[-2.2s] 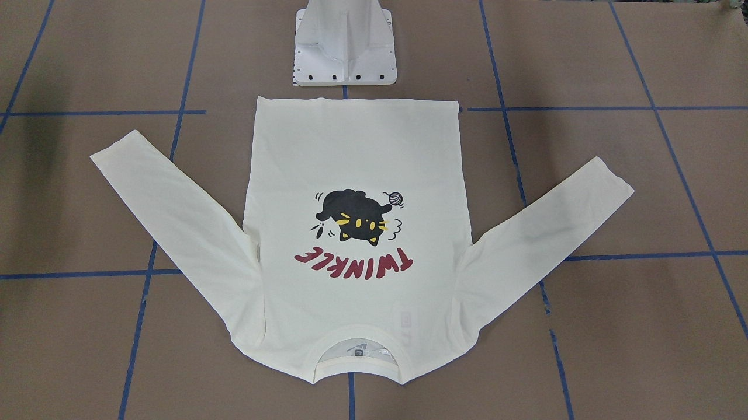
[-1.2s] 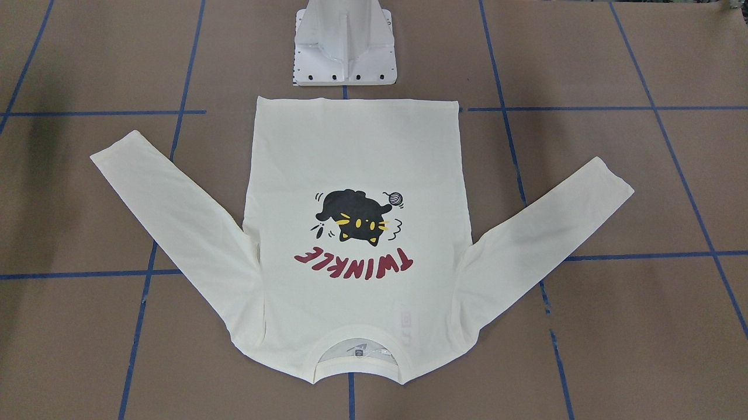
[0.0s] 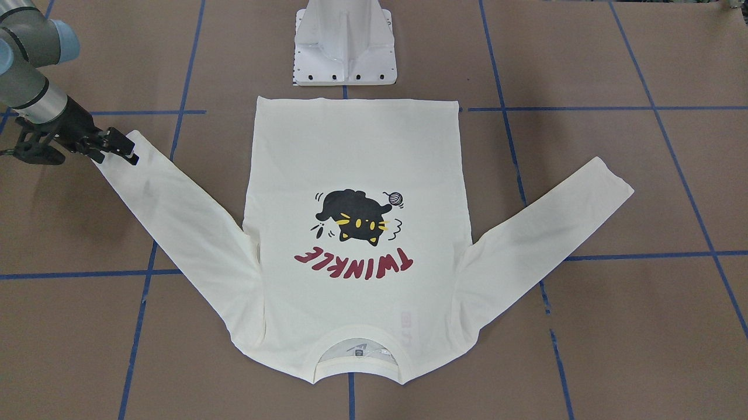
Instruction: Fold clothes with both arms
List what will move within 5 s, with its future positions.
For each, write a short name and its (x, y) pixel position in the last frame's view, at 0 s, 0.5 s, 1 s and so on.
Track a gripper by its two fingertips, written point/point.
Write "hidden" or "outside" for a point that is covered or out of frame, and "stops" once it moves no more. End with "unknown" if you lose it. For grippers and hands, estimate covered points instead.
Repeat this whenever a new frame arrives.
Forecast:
cream long-sleeved shirt: (355, 238) (355, 238) (355, 238) (355, 238) (355, 238) (355, 238) (362, 239) (370, 240) stops
robot's left gripper: outside outside outside outside outside outside outside outside outside outside/(714, 153) (674, 187)/(637, 184)
robot's right gripper: (136, 163)/(104, 162) (123, 153)/(96, 150) (116, 154)/(91, 150) (111, 157)/(88, 153) (104, 158)/(95, 156) (111, 154)/(111, 154) (203, 172)/(203, 172) (372, 200)/(371, 200) (475, 200)/(474, 200) (508, 191)/(481, 191) (412, 192)/(367, 187)

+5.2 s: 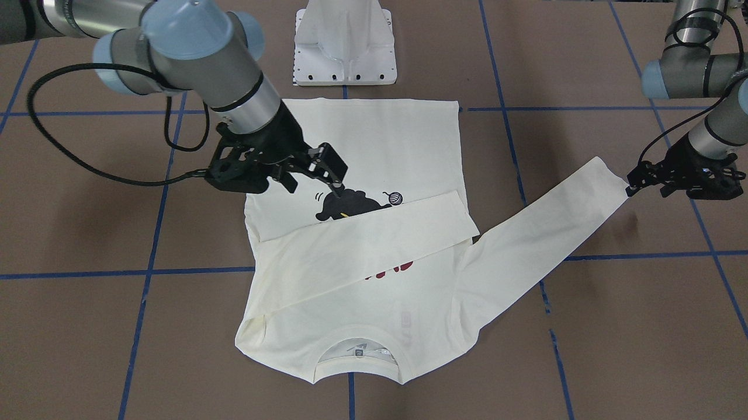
robot's left gripper: (663, 194)/(628, 193) (648, 195)/(621, 194) (638, 193)/(618, 193) (625, 192)/(624, 192) (627, 188)/(626, 188) (643, 191)/(619, 190) (636, 192)/(621, 191) (632, 191)/(624, 191) (629, 191)/(626, 191) (602, 174)/(601, 174) (523, 167)/(522, 167)
robot's right gripper: (344, 194)/(301, 191) (304, 196)/(261, 193) (303, 195)/(260, 192) (303, 193)/(260, 191) (299, 190)/(256, 188) (298, 188)/(256, 187) (298, 188)/(256, 186) (298, 188)/(256, 186) (298, 187)/(256, 186) (288, 181)/(246, 180) (188, 178)/(149, 177)

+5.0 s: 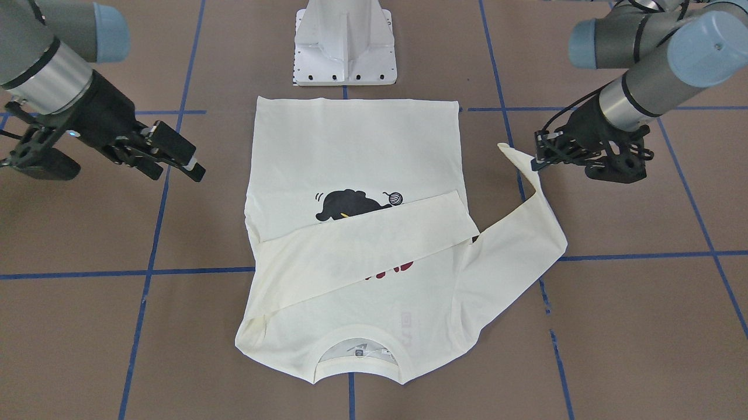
robot's left gripper: (535, 167)/(534, 167) (394, 178)/(393, 178) (282, 216)/(275, 216) (281, 210)/(258, 209) (398, 206)/(363, 203) (453, 204)/(423, 201) (455, 203)/(426, 202) (453, 201)/(424, 200) (454, 201)/(425, 200) (454, 183)/(427, 183) (466, 129)/(442, 133)
robot's right gripper: (202, 177)/(162, 176) (86, 175)/(48, 178) (68, 169)/(30, 174) (82, 168)/(44, 173) (220, 165)/(183, 161) (292, 121)/(264, 114) (284, 101)/(261, 92) (273, 102)/(256, 94) (263, 103)/(255, 99) (263, 99)/(263, 99) (265, 97)/(265, 97)

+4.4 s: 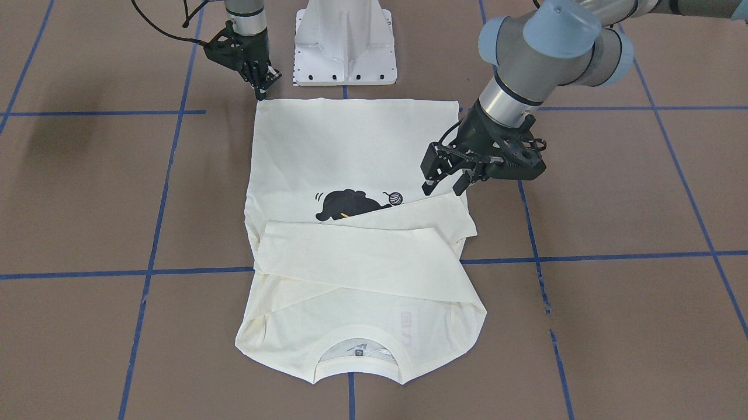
cream long-sleeved shirt: (360, 240) (360, 240) (360, 240) (360, 240) (360, 240) (360, 240) (360, 238) (359, 229) (358, 220) stops
robot's left gripper: (454, 192)/(426, 191) (463, 138)/(438, 141) (470, 114)/(449, 120) (464, 102)/(445, 109) (459, 96)/(443, 102) (461, 98)/(445, 104) (457, 101)/(450, 104) (452, 100)/(452, 101) (448, 85)/(448, 85) (438, 56)/(438, 56) (428, 80)/(428, 80)
robot's right gripper: (262, 100)/(262, 100) (265, 97)/(265, 97) (264, 98)/(264, 98) (264, 98)/(264, 98) (264, 98)/(264, 98) (264, 99)/(264, 99) (263, 99)/(263, 99) (262, 99)/(262, 99) (253, 93)/(253, 93) (237, 67)/(237, 67) (241, 96)/(241, 96)

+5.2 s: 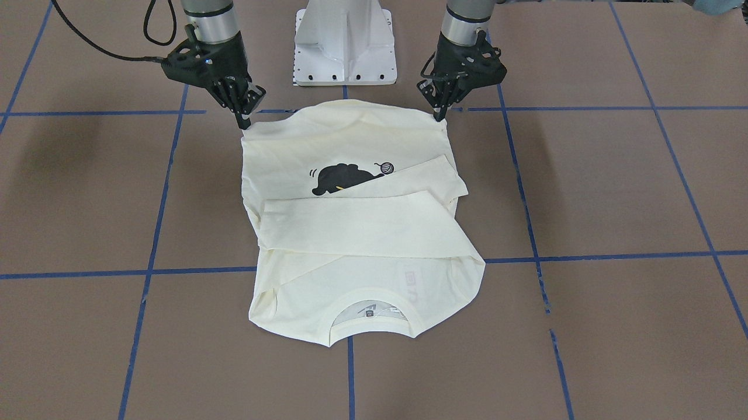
cream long-sleeved shirt: (359, 225) (360, 239) (362, 253) (363, 257) stops
robot's left gripper: (438, 118)/(437, 119) (469, 197)/(469, 197) (480, 259)/(480, 259) (488, 281)/(487, 281) (495, 282)/(479, 286) (506, 269)/(483, 272) (515, 253)/(492, 256) (511, 247)/(488, 248) (511, 246)/(488, 247) (515, 241)/(492, 242) (518, 238)/(495, 240)
robot's right gripper: (245, 128)/(245, 128) (231, 228)/(231, 228) (235, 291)/(235, 291) (237, 305)/(237, 305) (243, 305)/(242, 305) (243, 254)/(234, 251) (246, 206)/(230, 197) (258, 190)/(244, 181) (257, 189)/(243, 180) (252, 193)/(240, 185) (250, 195)/(240, 188)

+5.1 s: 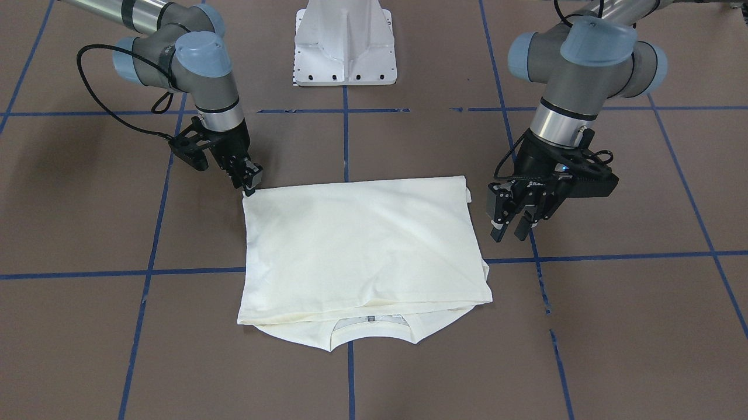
cream long-sleeved shirt: (365, 260) (365, 260) (365, 260) (365, 260) (357, 255) (349, 249) (336, 234) (307, 187) (278, 141) stops
robot's left gripper: (518, 238)/(495, 240) (519, 238)/(497, 240) (521, 238)/(499, 240) (522, 237)/(501, 239) (527, 239)/(506, 241) (528, 239)/(507, 241) (527, 239)/(506, 241) (519, 231)/(498, 232) (485, 208)/(466, 208) (417, 154)/(399, 157) (404, 133)/(388, 138)
robot's right gripper: (250, 195)/(240, 188) (252, 195)/(240, 187) (253, 196)/(240, 187) (250, 195)/(243, 191) (248, 192)/(248, 192) (244, 182)/(244, 182) (229, 145)/(229, 145) (235, 68)/(235, 68) (240, 30)/(234, 29) (240, 84)/(214, 78) (241, 128)/(208, 122)

